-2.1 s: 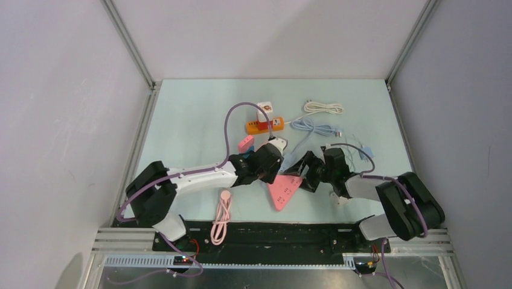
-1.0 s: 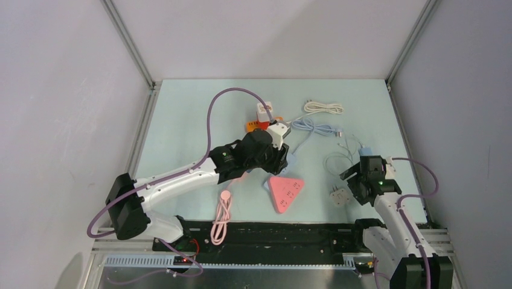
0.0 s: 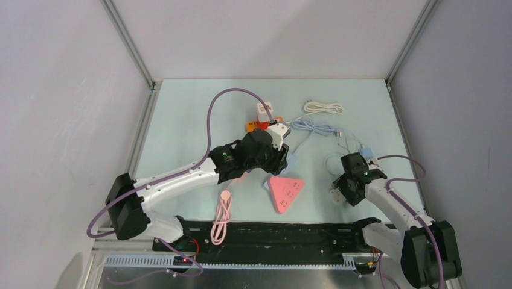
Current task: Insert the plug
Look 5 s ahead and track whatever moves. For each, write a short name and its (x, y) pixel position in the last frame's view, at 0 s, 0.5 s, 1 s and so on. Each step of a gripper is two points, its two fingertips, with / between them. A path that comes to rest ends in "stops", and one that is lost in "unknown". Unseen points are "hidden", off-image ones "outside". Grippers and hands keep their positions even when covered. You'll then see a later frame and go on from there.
white plug adapter: (338, 196) (330, 188) (330, 188) (328, 187) (325, 185) (322, 185) stops
robot's right gripper: (338, 188)/(348, 199) (333, 171)/(338, 176) (328, 179)/(342, 191) (327, 182)/(340, 192) (328, 180)/(336, 187) (323, 174)/(336, 186) (316, 174)/(332, 184) (315, 173)/(332, 182) (319, 170)/(334, 184) (320, 173)/(333, 186) (321, 175)/(331, 186)

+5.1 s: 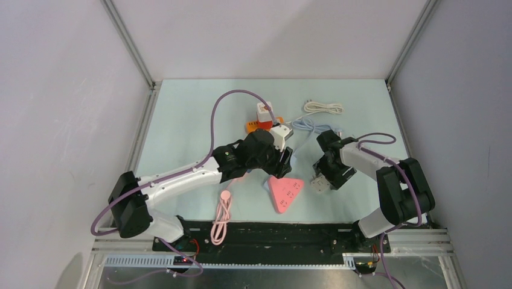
white plug adapter: (320, 184) (319, 184) (312, 167) (303, 159) (299, 160) (298, 160) (297, 160) (295, 159) (294, 159) (293, 153) (293, 145)
robot's left gripper: (279, 160)/(290, 168) (278, 160)/(290, 169) (281, 159)/(293, 168) (290, 158)/(300, 164) (290, 157)/(299, 161) (292, 154)/(298, 157) (290, 154)/(297, 156) (291, 156)/(297, 158) (292, 160)/(296, 161) (292, 160)/(295, 162) (292, 151)/(294, 152)
robot's right gripper: (319, 174)/(332, 187) (320, 178)/(328, 186) (311, 158)/(322, 166) (299, 147)/(309, 152) (297, 148)/(306, 152) (293, 149)/(303, 152) (293, 149)/(302, 152) (291, 148)/(300, 152) (290, 147)/(298, 151) (290, 145)/(305, 152) (294, 145)/(300, 146)

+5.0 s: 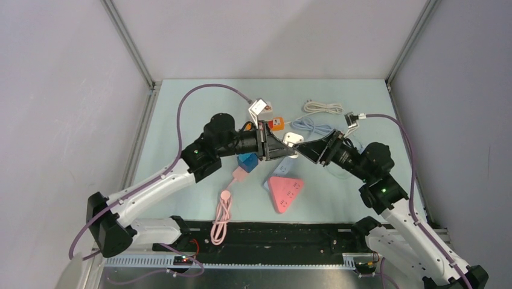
white plug adapter: (293, 144) (295, 149) (296, 153) (298, 165) (297, 187) (298, 192) stops
robot's left gripper: (293, 151)/(294, 151) (292, 150)/(293, 151) (279, 145)/(288, 151) (262, 154)/(275, 160) (264, 166)/(279, 172) (266, 170)/(279, 175) (267, 172)/(279, 177) (266, 175)/(278, 180) stops
robot's right gripper: (294, 144)/(298, 144) (291, 143)/(291, 143) (293, 143)/(294, 143) (300, 164)/(302, 166) (298, 186)/(300, 187) (301, 190)/(303, 192) stops

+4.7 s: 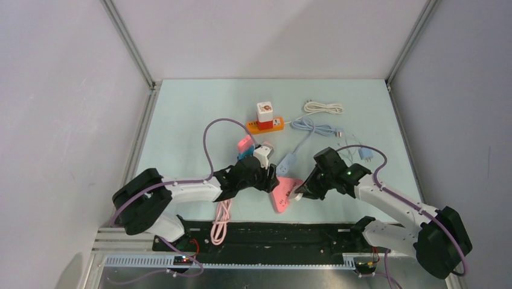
white plug adapter: (296, 192) (295, 192) (296, 189) (295, 185) (287, 186) (288, 187) (292, 178) (294, 175) (293, 182) (293, 188) (292, 189)
robot's left gripper: (268, 176)/(279, 182) (270, 175)/(279, 179) (269, 176)/(278, 180) (268, 176)/(277, 181) (269, 172)/(277, 183) (277, 195)/(278, 203) (276, 194)/(277, 202) (263, 180)/(274, 187) (261, 177)/(274, 182) stops
robot's right gripper: (298, 192)/(300, 194) (297, 191)/(299, 193) (297, 189)/(299, 190) (296, 181)/(298, 181) (290, 181)/(291, 179) (287, 195)/(287, 192) (287, 188)/(288, 186) (300, 175)/(302, 176) (296, 184)/(298, 186) stops

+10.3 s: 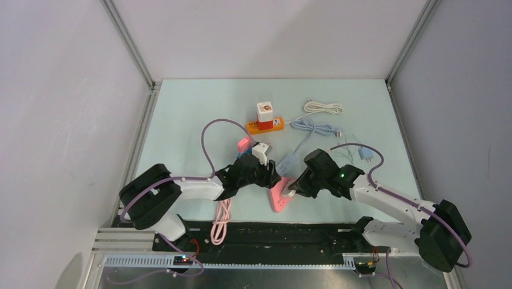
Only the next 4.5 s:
white plug adapter: (289, 189) (292, 191) (294, 193) (297, 195) (298, 195) (298, 196) (300, 196) (306, 199) (308, 204) (309, 206)
pink triangular power strip: (282, 192) (284, 193) (286, 193) (288, 195) (288, 195) (289, 196) (291, 196) stops
robot's right gripper: (291, 189)/(293, 191) (293, 191)/(295, 193) (296, 193)/(298, 195) (299, 195)/(301, 196) (299, 196)/(301, 197) (301, 197)/(302, 198) (303, 196)/(304, 198) (307, 195)/(312, 200) (305, 195)/(314, 205) (305, 197)/(317, 207)

